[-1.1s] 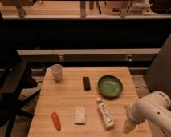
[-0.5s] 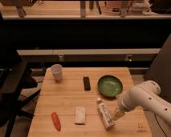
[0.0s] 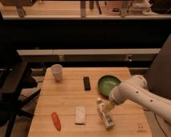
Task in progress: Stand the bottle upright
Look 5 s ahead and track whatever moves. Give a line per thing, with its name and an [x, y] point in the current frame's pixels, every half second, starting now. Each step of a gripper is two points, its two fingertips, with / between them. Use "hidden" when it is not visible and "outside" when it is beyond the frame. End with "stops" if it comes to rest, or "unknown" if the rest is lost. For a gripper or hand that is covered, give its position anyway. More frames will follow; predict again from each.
white labeled plastic bottle: [106, 114] [107, 114] [108, 113] [109, 112] [109, 112] [110, 111] [111, 110] [112, 110] [113, 109] [113, 107] [113, 105]
robot's right gripper: [105, 109]/[111, 91] [96, 106]/[103, 91] [96, 107]/[103, 92] [96, 109]/[103, 94] [94, 109]/[101, 95] [95, 109]/[102, 96] [98, 106]/[101, 99] [101, 102]/[101, 100] [101, 100]/[102, 98] [101, 98]/[101, 97] [101, 97]/[101, 95]

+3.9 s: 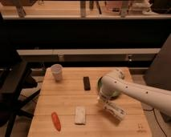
white labeled plastic bottle: [113, 109] [113, 107] [113, 105] [114, 104] [114, 102] [114, 100] [114, 98] [115, 96] [115, 94] [115, 92] [115, 90]
robot's right gripper: [101, 100]/[101, 99] [101, 99]/[101, 97] [101, 97]/[101, 95] [102, 95]/[102, 94] [102, 93]/[102, 92] [102, 91]/[102, 89] [103, 88]/[103, 87] [103, 88]/[103, 86] [103, 86]/[103, 85] [103, 84]/[103, 82] [104, 82]/[104, 81]

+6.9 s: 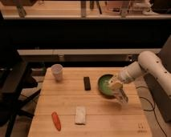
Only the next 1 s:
white labeled plastic bottle: [119, 94] [108, 96] [100, 98]
robot's right gripper: [110, 86]/[110, 82] [104, 91]/[103, 77] [102, 93]/[99, 77]

